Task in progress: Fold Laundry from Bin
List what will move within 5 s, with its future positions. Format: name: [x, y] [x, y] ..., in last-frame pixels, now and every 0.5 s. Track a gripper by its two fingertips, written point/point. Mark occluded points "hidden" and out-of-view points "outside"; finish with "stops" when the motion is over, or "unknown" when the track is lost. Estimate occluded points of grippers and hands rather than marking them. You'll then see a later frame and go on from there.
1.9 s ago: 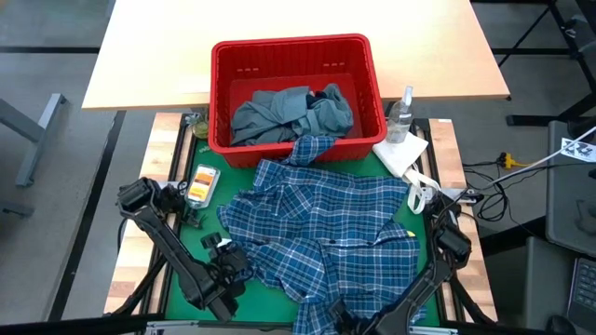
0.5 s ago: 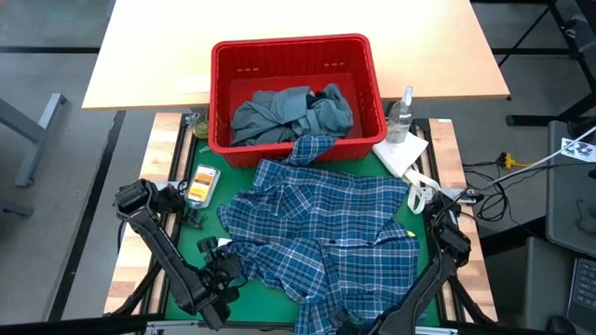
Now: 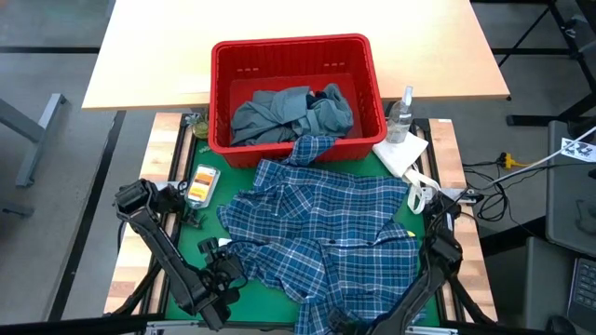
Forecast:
left gripper: [236, 256]/[241, 260] [236, 256]/[241, 260] [235, 255]/[240, 259] [233, 255]/[238, 259] [229, 256]/[234, 259] [224, 256]/[230, 259] [221, 258]/[228, 261] [219, 261]/[230, 264] [217, 264]/[232, 267] [216, 270]/[235, 273] [215, 268]/[235, 270]
right gripper: [329, 325]/[338, 318] [332, 319]/[336, 315] [330, 315]/[335, 311] [333, 307]/[338, 303] [354, 285]/[359, 282] [376, 264]/[380, 261] [388, 252]/[394, 248] [388, 252]/[397, 248] [388, 253]/[400, 248] [387, 256]/[404, 250] [382, 266]/[401, 262]

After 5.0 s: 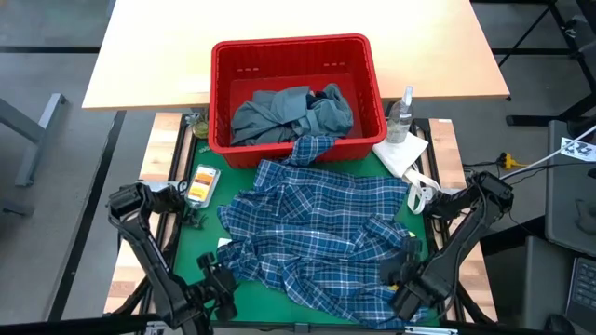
blue plaid shirt: [327, 234] [327, 234] [327, 234] [326, 234] [324, 235] [314, 237] [312, 238] stops
left gripper: [215, 268]/[235, 270] [223, 264]/[242, 263] [223, 264]/[242, 263] [224, 264]/[237, 264] [221, 267]/[227, 267] [203, 276]/[209, 277] [200, 276]/[206, 278] stops
right gripper: [382, 266]/[401, 262] [360, 291]/[381, 292] [357, 294]/[377, 295] [357, 293]/[377, 294] [358, 291]/[378, 292] [361, 290]/[381, 291] [364, 295]/[384, 295] [368, 299]/[387, 298] [381, 316]/[400, 314] [385, 314]/[403, 313] [385, 310]/[399, 309]

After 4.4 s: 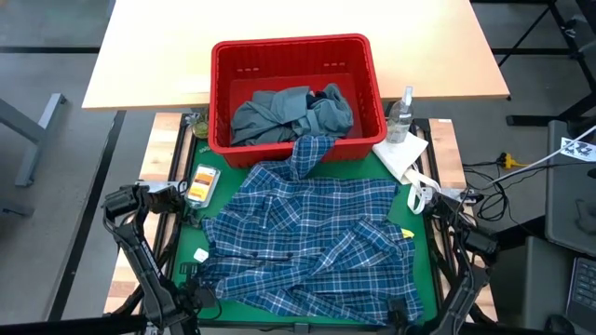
blue plaid shirt: [310, 239] [309, 239] [308, 240] [307, 240] [303, 242] [299, 244] stops
left gripper: [197, 277]/[203, 279] [196, 278]/[202, 279] [196, 278]/[201, 280] [195, 278]/[200, 280] [191, 279]/[197, 281] [188, 281]/[193, 282] [185, 283]/[190, 285] [183, 291]/[189, 292] [180, 299]/[187, 301] [173, 306]/[184, 308] [213, 308]/[235, 309]
right gripper: [386, 315]/[404, 314] [385, 311]/[400, 310] [385, 306]/[395, 306] [385, 302]/[391, 302] [379, 294]/[385, 294] [373, 285]/[379, 285] [370, 282]/[377, 282] [370, 282]/[376, 282] [370, 282]/[376, 282] [370, 282]/[376, 282] [373, 310]/[392, 308]

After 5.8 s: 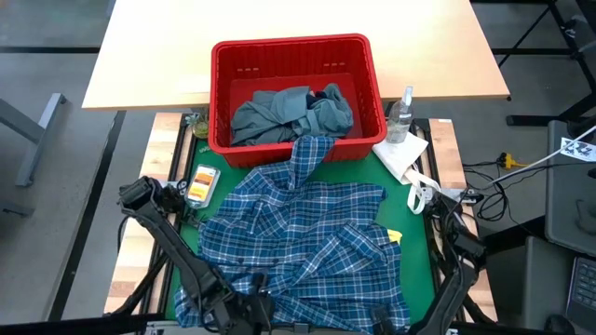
left gripper: [248, 298]/[270, 300] [262, 297]/[283, 301] [269, 297]/[290, 302] [267, 291]/[286, 297] [267, 288]/[280, 292] [266, 288]/[272, 289] [258, 284]/[264, 285] [258, 277]/[264, 278] [258, 274]/[264, 275] stops
right gripper: [371, 325]/[390, 322] [369, 321]/[388, 318] [368, 317]/[387, 315] [367, 317]/[386, 315] [369, 317]/[382, 315] [372, 308]/[378, 307] [371, 288]/[376, 288] [360, 274]/[366, 273] stops

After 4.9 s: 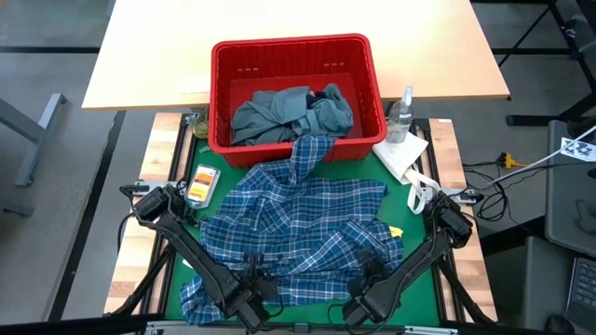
left gripper: [256, 273]/[263, 274] [254, 273]/[262, 274] [258, 283]/[264, 284] [261, 272]/[268, 272] [265, 261]/[272, 261] [257, 268]/[275, 268] [231, 277]/[252, 277] [213, 279]/[232, 278] [211, 281]/[228, 280] [215, 288]/[235, 288] [243, 281]/[263, 280]
right gripper: [363, 273]/[370, 272] [364, 266]/[372, 265] [360, 286]/[368, 285] [351, 271]/[359, 270] [342, 256]/[351, 254] [347, 270]/[365, 267] [367, 279]/[386, 277] [386, 275]/[400, 274] [387, 277]/[402, 276] [384, 285]/[402, 283] [387, 291]/[406, 289]

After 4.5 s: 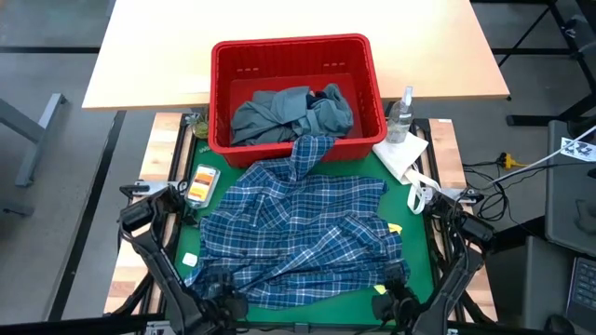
left gripper: [215, 288]/[235, 288] [243, 281]/[263, 280] [271, 274]/[292, 273] [275, 267]/[293, 267] [279, 263]/[291, 263] [281, 263]/[288, 263] stops
right gripper: [384, 285]/[402, 283] [387, 291]/[406, 289] [390, 298]/[409, 295] [394, 295]/[412, 293] [396, 291]/[413, 290] [395, 286]/[412, 285] [395, 285]/[407, 285] [397, 285]/[404, 285] [399, 285]/[404, 285] [405, 284]/[411, 284] [405, 283]/[411, 283]

